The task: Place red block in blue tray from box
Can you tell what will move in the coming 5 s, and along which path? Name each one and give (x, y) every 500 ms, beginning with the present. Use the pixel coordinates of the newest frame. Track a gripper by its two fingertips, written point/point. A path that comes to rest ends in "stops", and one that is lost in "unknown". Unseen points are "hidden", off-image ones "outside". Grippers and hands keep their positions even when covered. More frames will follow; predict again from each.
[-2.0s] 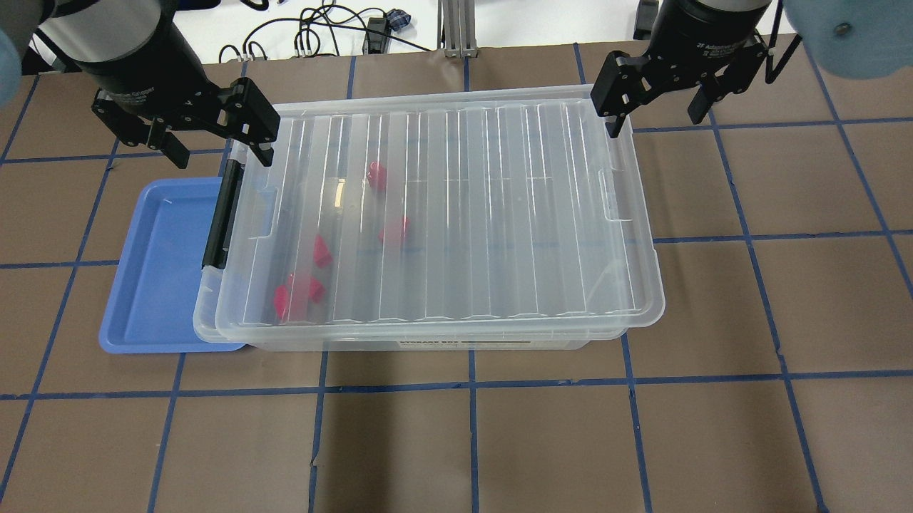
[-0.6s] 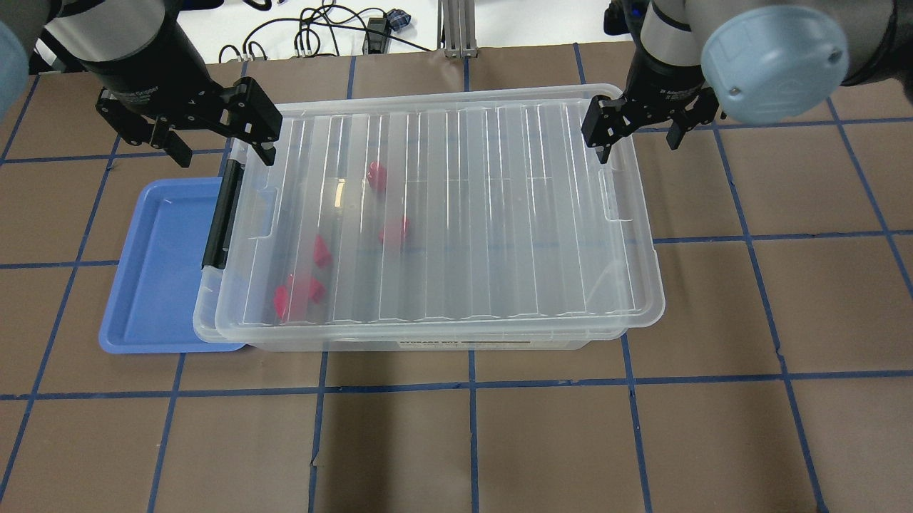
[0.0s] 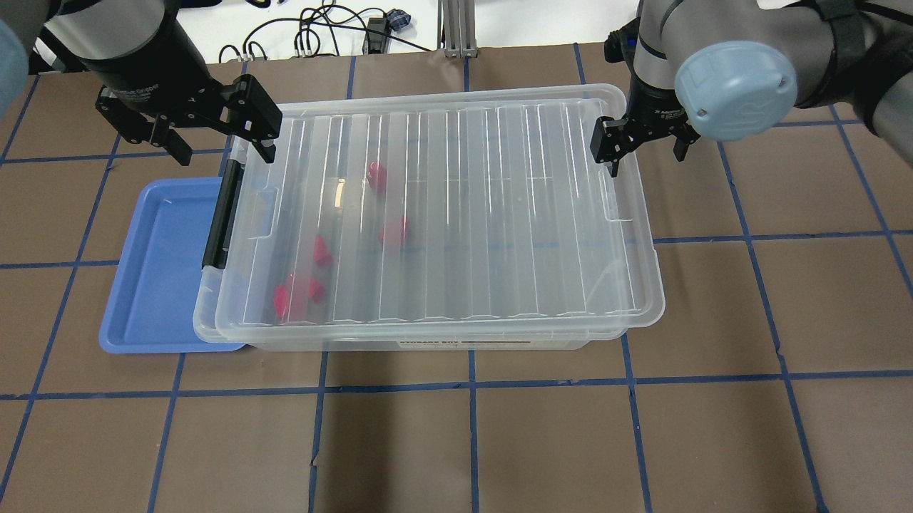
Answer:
clear plastic lid: (435, 211) (438, 211) (454, 209) (491, 208) (519, 207) (541, 205) (563, 204) (578, 203) stops
robot's left gripper: (193, 159)/(270, 156) (191, 157)/(268, 154) (190, 157)/(267, 154) (191, 158)/(268, 155) (196, 154)/(272, 148) (228, 164)/(296, 150) (253, 176)/(315, 162) (269, 199)/(327, 184) (275, 215)/(331, 200) (286, 236)/(339, 222) (294, 249)/(344, 233)
robot's right gripper: (614, 170)/(675, 156) (624, 179)/(684, 165) (643, 179)/(704, 164) (677, 176)/(740, 163) (704, 174)/(768, 161) (731, 172)/(798, 162) (748, 172)/(815, 163) (759, 172)/(827, 164) (760, 168)/(829, 160) (722, 129)/(793, 123) (675, 107)/(751, 105)

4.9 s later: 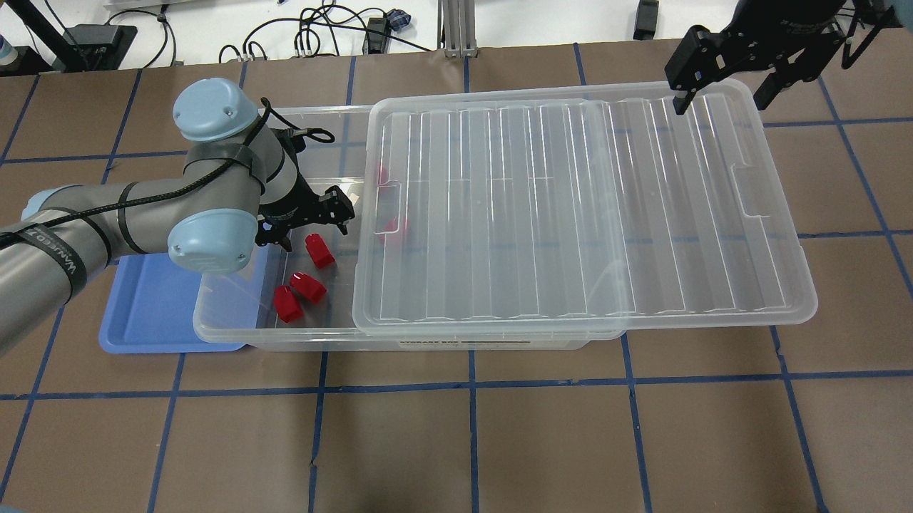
red block: (320, 251) (320, 251) (320, 251) (320, 249) (325, 239) (315, 203) (256, 186) (189, 172) (149, 203) (157, 232) (177, 248)
robot's left gripper: (292, 245)/(342, 229) (298, 256)/(347, 240) (299, 254)/(346, 237) (307, 254)/(343, 240) (319, 242)/(336, 235) (308, 206)/(327, 199) (267, 168)/(288, 161) (172, 171)/(194, 166) (126, 206)/(144, 203) (151, 232)/(168, 230) (159, 236)/(180, 235)
robot's right gripper: (681, 109)/(755, 105) (668, 111)/(746, 111) (665, 115)/(742, 114) (673, 114)/(752, 112) (666, 106)/(745, 105) (657, 102)/(734, 102) (657, 105)/(733, 105) (677, 106)/(754, 105) (760, 107)/(839, 106) (843, 131)/outside (831, 166)/(899, 161)

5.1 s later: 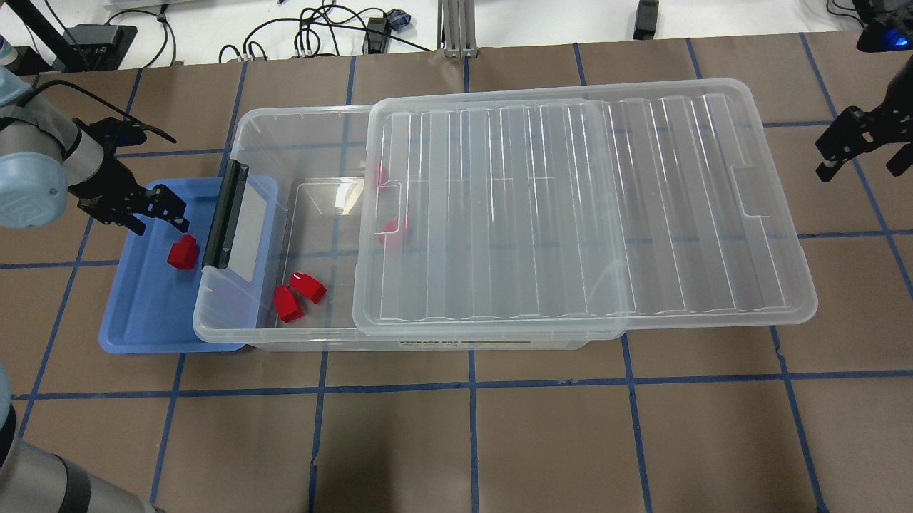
clear plastic lid: (581, 202) (581, 202) (581, 202) (567, 202) (552, 204) (500, 208) (458, 210) (441, 211) stops
robot's left gripper: (151, 231)/(183, 229) (140, 202)/(193, 199) (164, 149)/(228, 143) (193, 128)/(265, 125) (190, 159)/(265, 156) (182, 160)/(257, 156) (176, 145)/(249, 141) (176, 142)/(249, 139) (185, 143)/(257, 141) stops
robot's right gripper: (824, 174)/(890, 169) (807, 193)/(869, 188) (796, 202)/(857, 198) (782, 205)/(843, 201) (753, 202)/(814, 198) (706, 195)/(767, 190) (668, 191)/(729, 185) (654, 193)/(714, 184) (663, 152)/(729, 141) (635, 128)/(713, 121) (626, 126)/(705, 122)

